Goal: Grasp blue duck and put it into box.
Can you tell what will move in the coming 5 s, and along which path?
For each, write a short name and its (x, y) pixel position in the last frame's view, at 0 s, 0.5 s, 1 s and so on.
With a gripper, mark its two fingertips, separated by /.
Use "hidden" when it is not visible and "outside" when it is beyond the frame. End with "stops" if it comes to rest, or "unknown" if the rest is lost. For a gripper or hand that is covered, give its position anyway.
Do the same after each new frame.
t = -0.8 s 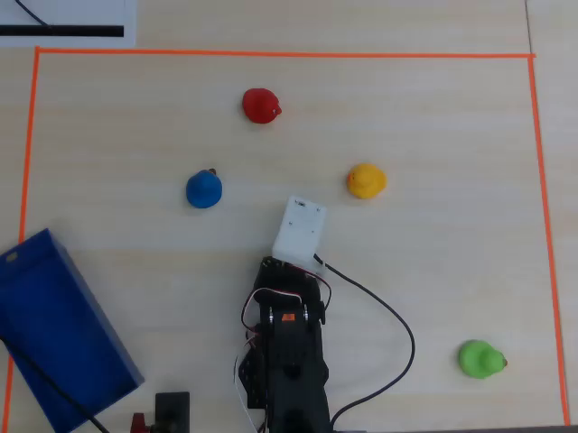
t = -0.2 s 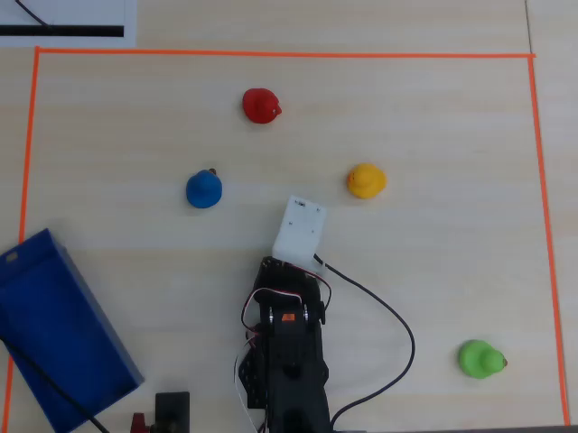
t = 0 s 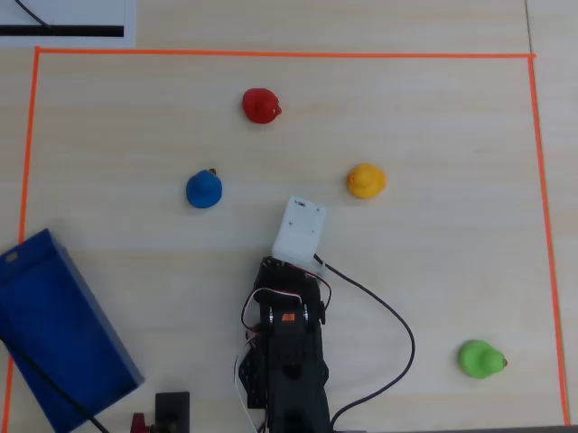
blue rubber duck: (204, 189) (204, 189) (204, 189) (204, 189) (204, 189) hidden (204, 189) (204, 189) hidden (117, 264) (91, 278)
black robot gripper: (281, 294)/(285, 296) (281, 294)/(285, 296) (281, 294)/(285, 296) (281, 294)/(285, 296) (278, 279)/(297, 284) (212, 214)/(246, 224) (189, 185)/(229, 199) (193, 183)/(225, 196) (199, 196)/(226, 211) (142, 239)/(172, 248) (75, 277)/(109, 278)

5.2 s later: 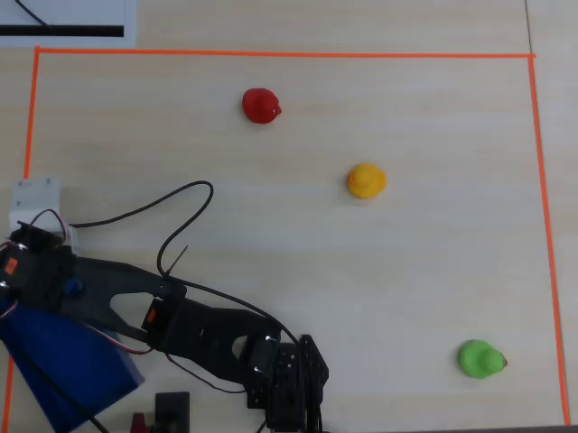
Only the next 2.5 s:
blue rubber duck: (74, 287) (65, 310) hidden (67, 329) stops
black robot gripper: (57, 287)/(91, 286) (48, 312)/(82, 308) (46, 317)/(91, 309) (119, 240)/(152, 239) (188, 248)/(209, 249) (252, 282)/(261, 283)

